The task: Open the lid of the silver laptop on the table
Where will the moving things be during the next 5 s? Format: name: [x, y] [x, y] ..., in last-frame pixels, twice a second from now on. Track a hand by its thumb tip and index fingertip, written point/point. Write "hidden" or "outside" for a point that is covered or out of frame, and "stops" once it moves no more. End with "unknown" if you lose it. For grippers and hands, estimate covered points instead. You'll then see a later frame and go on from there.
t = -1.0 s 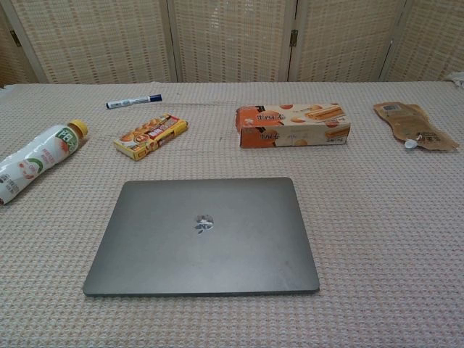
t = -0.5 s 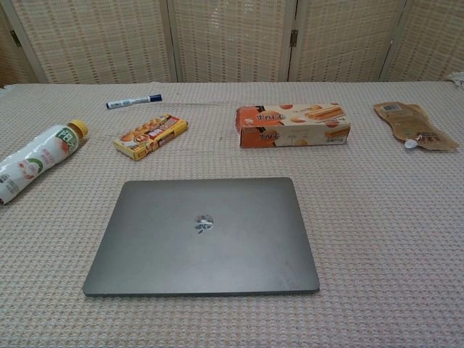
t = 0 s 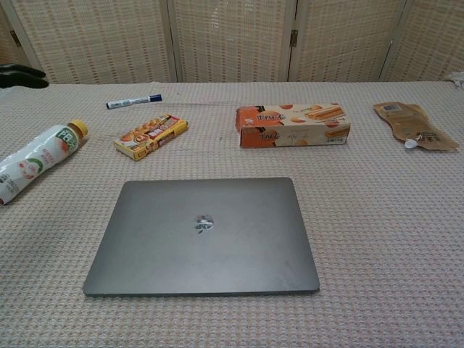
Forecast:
silver laptop: [204, 237] [204, 237] [204, 237] [204, 237] [204, 235] [206, 226] [207, 210] [208, 197] [210, 191] stops
left robot hand: [0, 192]/[49, 84] [149, 261]/[236, 158] [196, 289]/[279, 199] [203, 304]/[279, 220] [202, 301]/[270, 221] [205, 284]/[260, 215] [199, 246]/[244, 198] [202, 186]/[243, 146] [207, 153]/[245, 115] stops
right robot hand: outside outside outside outside outside outside outside outside [463, 232]/[370, 194] [336, 215]/[274, 210] [304, 223]/[253, 222]

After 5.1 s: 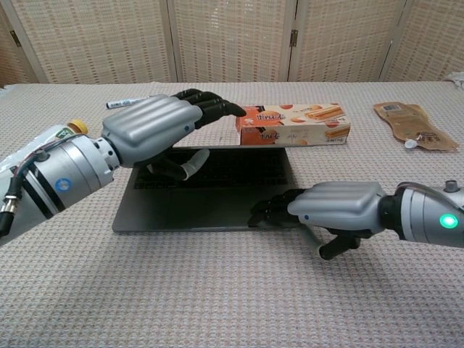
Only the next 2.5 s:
silver laptop: [209, 188] [206, 164] [205, 145] [204, 131] stops
left robot hand: [208, 151]/[246, 114] [193, 114]/[225, 73] [166, 86]/[186, 41] [133, 68]/[140, 17] [120, 70]/[123, 20] [54, 96]/[60, 36]
right robot hand: [298, 225]/[249, 225] [294, 223]/[245, 222] [292, 220]/[244, 219] [291, 217]/[244, 215] [294, 215]/[248, 213] [373, 140]/[314, 123]

